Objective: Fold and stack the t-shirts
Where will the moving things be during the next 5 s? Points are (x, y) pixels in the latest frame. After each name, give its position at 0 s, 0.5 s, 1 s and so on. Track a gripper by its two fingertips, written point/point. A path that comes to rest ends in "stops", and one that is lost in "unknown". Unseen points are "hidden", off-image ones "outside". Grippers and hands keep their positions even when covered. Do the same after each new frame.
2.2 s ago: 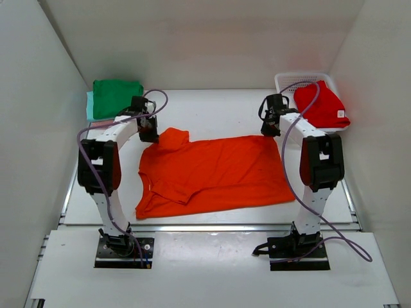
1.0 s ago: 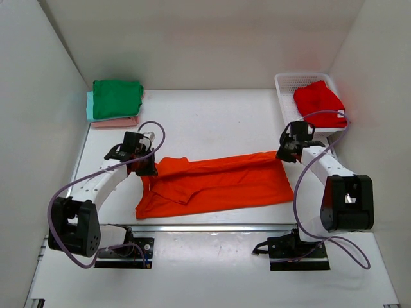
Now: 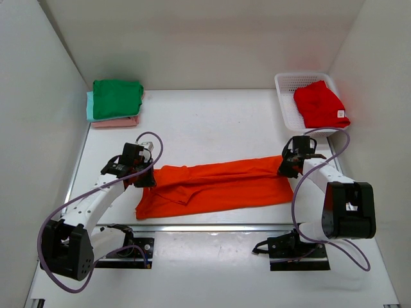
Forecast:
orange t-shirt: (215, 187) (215, 188) (215, 189) (215, 188) (215, 180) (216, 162) (196, 162) stops
robot's left gripper: (155, 184)/(155, 184) (154, 184)/(154, 184) (149, 177)/(155, 176) (162, 182)/(163, 182) (173, 173)/(173, 173) (194, 123)/(194, 123) (194, 118)/(194, 118) (177, 99)/(180, 98) (166, 193)/(174, 192) (165, 215)/(173, 213) (171, 224)/(171, 224)
robot's right gripper: (279, 172)/(281, 173) (280, 171)/(282, 172) (283, 165)/(289, 168) (264, 153)/(268, 154) (264, 175)/(268, 176) (236, 197)/(239, 198) (195, 200)/(199, 200) (210, 180)/(217, 180) (218, 203)/(226, 203) (211, 213)/(220, 214) (216, 218)/(218, 218)

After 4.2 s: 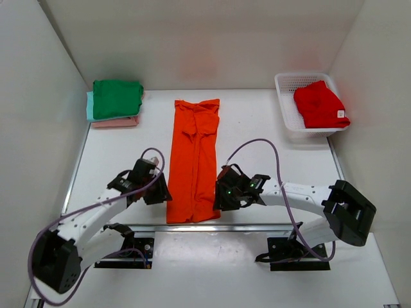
orange t-shirt: (193, 161) (194, 162) (195, 162) (195, 161) (196, 149) (196, 145) (197, 142) (197, 141) (197, 141) (197, 141) (194, 146)
robot's left gripper: (163, 201)/(171, 198) (166, 217)/(173, 215) (172, 224)/(172, 224) (176, 210)/(176, 210) (171, 179)/(171, 179) (172, 163)/(172, 163) (171, 147)/(176, 145) (166, 157)/(172, 154) (170, 173)/(177, 170) (178, 176)/(178, 176) (177, 159)/(177, 159)
robot's right gripper: (214, 208)/(222, 208) (211, 213)/(221, 214) (215, 219)/(217, 220) (212, 215)/(214, 215) (221, 181)/(222, 182) (219, 159)/(221, 159) (219, 142)/(224, 143) (225, 152)/(234, 155) (216, 171)/(224, 175) (217, 177)/(219, 178) (219, 164)/(221, 165)

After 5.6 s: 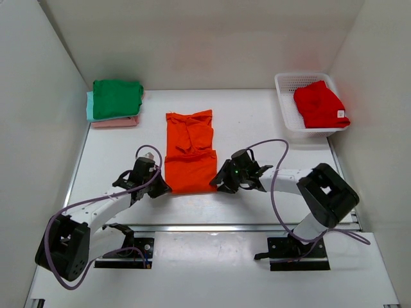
orange t-shirt: (190, 153) (191, 153) (191, 156) (189, 158) (187, 155) (187, 150) (188, 146) (185, 144) stops
robot's left gripper: (171, 189)/(171, 189) (172, 180)/(172, 180) (171, 190)/(171, 190) (169, 192)/(169, 192) (164, 188)/(164, 188) (163, 148)/(163, 148) (164, 134)/(164, 134) (160, 130)/(160, 130) (160, 135)/(160, 135) stops
robot's right gripper: (210, 183)/(217, 188) (212, 178)/(215, 180) (215, 200)/(223, 205) (211, 199)/(213, 200) (208, 190)/(210, 191) (209, 150)/(211, 151) (208, 124)/(209, 124) (206, 123)/(209, 125) (201, 127)/(206, 128) (194, 130)/(200, 131) (199, 131)/(204, 131)

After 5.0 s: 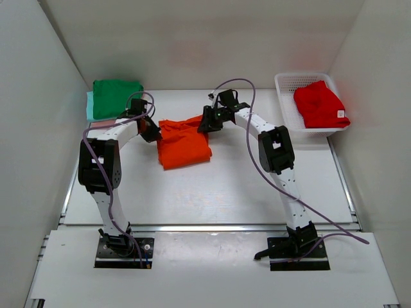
orange t-shirt: (184, 143) (183, 143) (183, 146) (185, 153) (188, 158) (192, 168) (194, 164) (191, 158) stops
robot's left gripper: (160, 138)/(160, 138) (160, 139)/(160, 139) (160, 142)/(160, 142) (163, 155)/(163, 155) (165, 178)/(165, 178) (166, 192)/(166, 192) (168, 164)/(168, 164) (162, 140)/(166, 136) (159, 146)/(165, 138) (160, 164)/(170, 157) (172, 159)/(184, 152)
robot's right gripper: (198, 131)/(204, 132) (196, 130)/(201, 131) (197, 136)/(198, 136) (203, 150)/(204, 150) (207, 178)/(208, 177) (213, 193)/(214, 192) (216, 160)/(217, 160) (203, 130)/(208, 129) (212, 127)/(221, 127) (219, 139)/(230, 139) (218, 143)/(229, 144)

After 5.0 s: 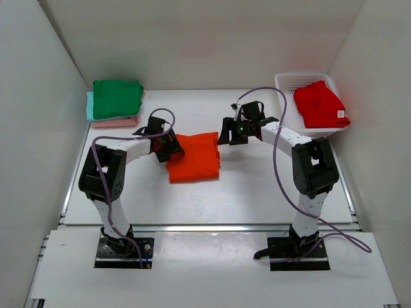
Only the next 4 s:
orange t-shirt: (193, 158) (200, 157) (182, 141) (156, 119) (145, 98) (126, 88) (116, 87) (113, 94) (109, 96)
robot's left gripper: (172, 159)/(184, 152) (183, 154)/(183, 154) (170, 125)/(171, 125) (145, 103)/(146, 103) (134, 80)/(135, 79) (107, 76)/(107, 75) (94, 78)/(94, 78) (84, 90)/(98, 79) (127, 91)/(143, 83)
robot's right gripper: (218, 143)/(229, 144) (226, 141)/(239, 142) (243, 130)/(256, 133) (240, 134)/(253, 136) (234, 144)/(247, 146) (231, 149)/(243, 151) (226, 146)/(238, 148) (218, 151)/(231, 153) (235, 150)/(249, 153)

